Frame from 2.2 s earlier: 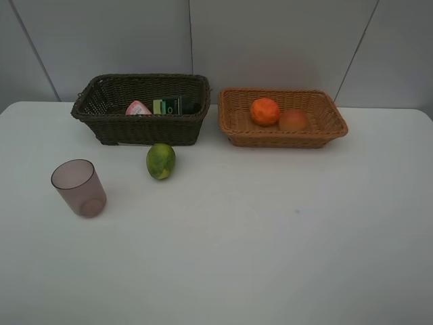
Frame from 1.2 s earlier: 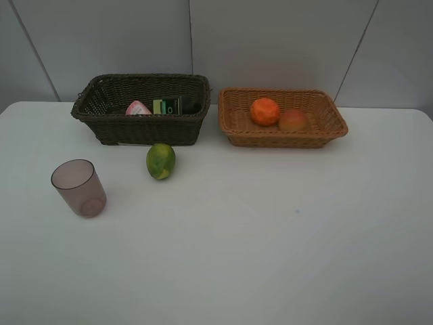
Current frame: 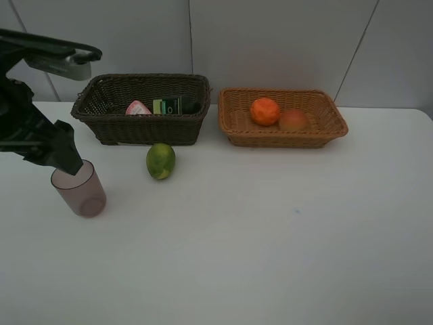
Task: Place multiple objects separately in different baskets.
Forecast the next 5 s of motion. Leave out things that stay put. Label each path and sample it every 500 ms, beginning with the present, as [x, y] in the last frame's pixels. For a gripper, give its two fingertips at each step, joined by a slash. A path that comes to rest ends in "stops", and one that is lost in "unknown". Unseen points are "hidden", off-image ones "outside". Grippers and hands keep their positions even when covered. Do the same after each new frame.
translucent mauve cup: [79, 188] [79, 188] [79, 188] [79, 188] [80, 189] [81, 192] [81, 180] [82, 129] [75, 76] [95, 76] [106, 94]
left gripper: [39, 161]/[76, 173] [61, 184]/[104, 201] [65, 191]/[108, 207] [69, 197]/[112, 214] [70, 200]/[107, 217] [73, 197]/[100, 210] [73, 184]/[102, 196] [72, 128]/[107, 140] [63, 75]/[98, 85] [83, 79]/[115, 86] [93, 96]/[122, 101]

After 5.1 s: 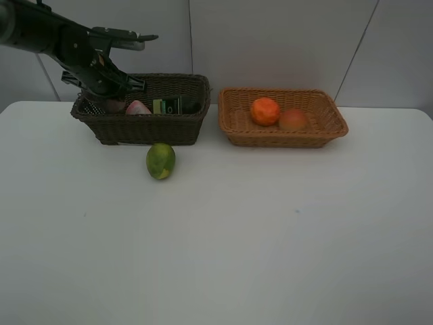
green mango: [161, 161] [161, 161] [161, 161] [161, 161] [161, 161] [161, 161] [161, 161] [160, 161] [160, 161] [165, 155] [195, 123]
left gripper: [94, 99]/[122, 104] [79, 85]/[129, 91] [87, 93]/[140, 103] [109, 114]/[158, 122] [132, 138]/[179, 141] [134, 150]/[177, 155] [141, 158]/[182, 162] [141, 169]/[177, 173] [143, 169]/[173, 172] [149, 163]/[179, 167] [178, 128]/[212, 135]

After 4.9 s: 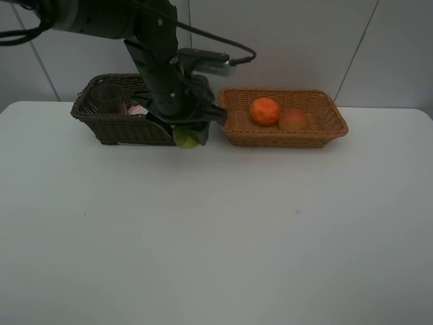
green mango: [187, 131] [235, 79] [247, 92] [253, 103] [254, 113] [255, 119] stops
left gripper: [170, 137]/[204, 144] [218, 83]/[252, 89] [234, 97]/[259, 102] [242, 109]/[262, 113] [237, 106]/[263, 112] [170, 84]/[207, 90] [47, 56]/[99, 57] [0, 66]/[34, 67] outside outside outside

